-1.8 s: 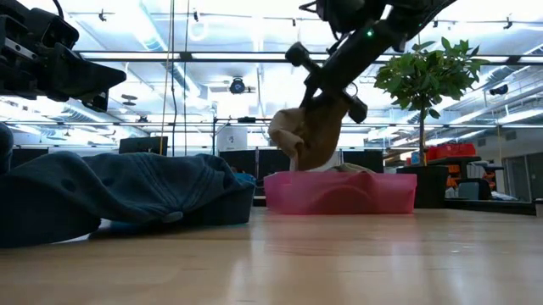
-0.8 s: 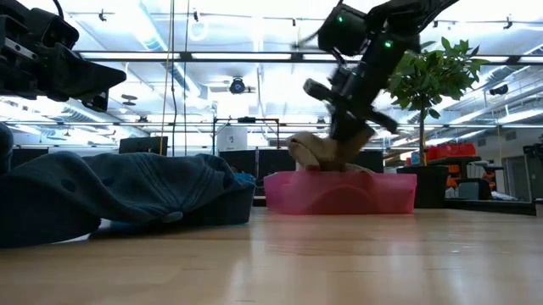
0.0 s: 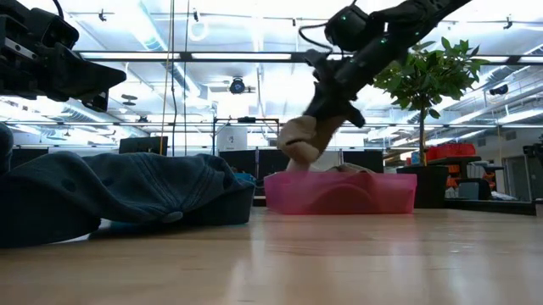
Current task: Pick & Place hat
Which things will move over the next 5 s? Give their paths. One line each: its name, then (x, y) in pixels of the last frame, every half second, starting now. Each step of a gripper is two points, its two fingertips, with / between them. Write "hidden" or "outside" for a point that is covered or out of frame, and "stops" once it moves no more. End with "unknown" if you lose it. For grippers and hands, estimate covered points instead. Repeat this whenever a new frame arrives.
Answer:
tan cap: (310, 146) (315, 145) (320, 145) (326, 148) (329, 151) (329, 151) (328, 152) (330, 155) (330, 160) stops
robot's right gripper: (302, 121)/(303, 121) (323, 97)/(324, 97) (311, 100)/(311, 101) (313, 132)/(313, 133) (314, 128)/(318, 139) (323, 106)/(329, 118) (336, 85)/(336, 86) (333, 129)/(333, 130) (348, 165)/(348, 165) (349, 193)/(349, 193) (348, 157)/(348, 157)

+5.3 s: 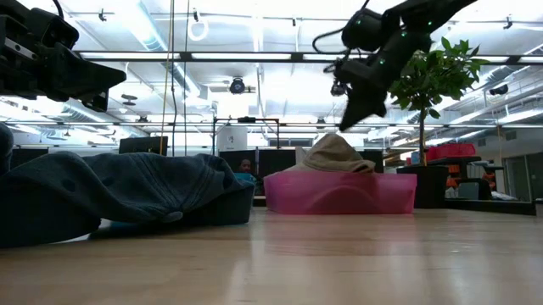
robot's left gripper: (123, 76)/(123, 76) (123, 76)/(123, 76) (123, 76)/(123, 76) (123, 76)/(123, 76) (123, 76)/(123, 76) (123, 76)/(123, 76) (125, 77)/(124, 77) (126, 67)/(125, 67) (115, 6)/(115, 5) outside outside
robot's right gripper: (337, 127)/(337, 127) (328, 148)/(328, 148) (328, 186)/(329, 186) (324, 148)/(324, 148) (307, 69)/(307, 69) (310, 15)/(310, 15) outside outside outside outside outside

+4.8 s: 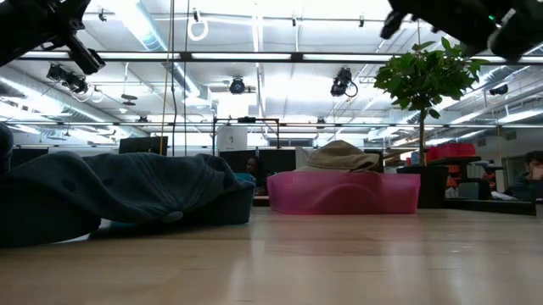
robot's right gripper: outside (394, 14)/(393, 16) (385, 58)/(384, 60) (385, 115)/(384, 117) (398, 153)/(397, 153) (397, 151)/(396, 152) (397, 151)/(396, 152) (399, 104)/(398, 106) (413, 54)/(412, 56) stops

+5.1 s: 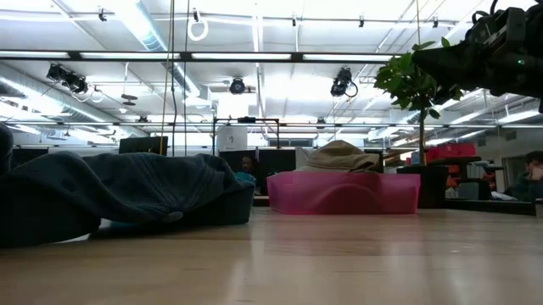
dark navy cap: (4, 152) (4, 152) (4, 152) (4, 164) (4, 166) (10, 119) (64, 72) (162, 87) (207, 109) (203, 135) (200, 162)
robot's left gripper: outside outside outside outside outside outside (1, 29)/outside (187, 77)/(187, 77) (219, 101)/(218, 101) (219, 118)/(219, 118) (201, 154)/(201, 155)

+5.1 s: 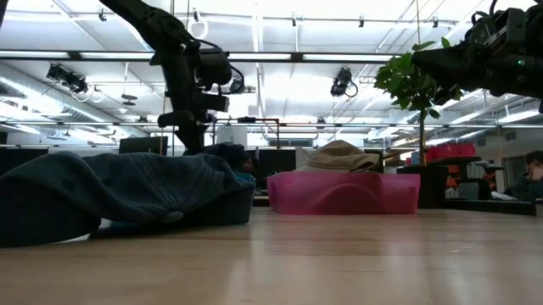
dark navy cap: (199, 167) (195, 175) stops
blue denim cap: (121, 197) (121, 197) (121, 197) (121, 197) (121, 197) (121, 197) (121, 197) (112, 199) (105, 201) (131, 159) (184, 123)
robot's left gripper: (201, 158)/(201, 158) (197, 160)/(194, 163) (200, 146)/(195, 149) (213, 66)/(221, 57) (186, 31)/(194, 9) (164, 56)/(175, 36) (140, 125)/(152, 123) (114, 168)/(118, 176) (98, 206)/(97, 209) (121, 161)/(121, 161) (169, 117)/(170, 117)

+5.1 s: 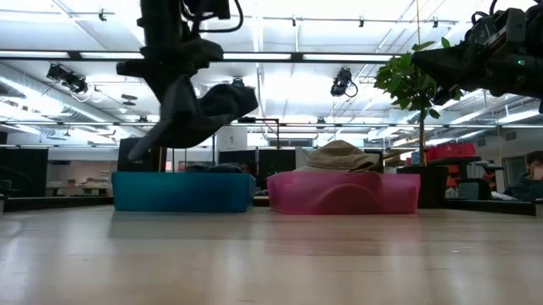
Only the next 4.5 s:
blue denim cap: (195, 116) (197, 119) (183, 133) (189, 154) (183, 160) (184, 163) (187, 165) (188, 166) stops
robot's left gripper: (174, 116)/(175, 116) (180, 118)/(181, 118) (168, 129)/(169, 129) (173, 154)/(174, 154) (160, 157)/(161, 157) (166, 156)/(172, 156) (185, 114)/(200, 113) (201, 97)/(201, 97) (206, 120)/(206, 120) (215, 175)/(215, 175)

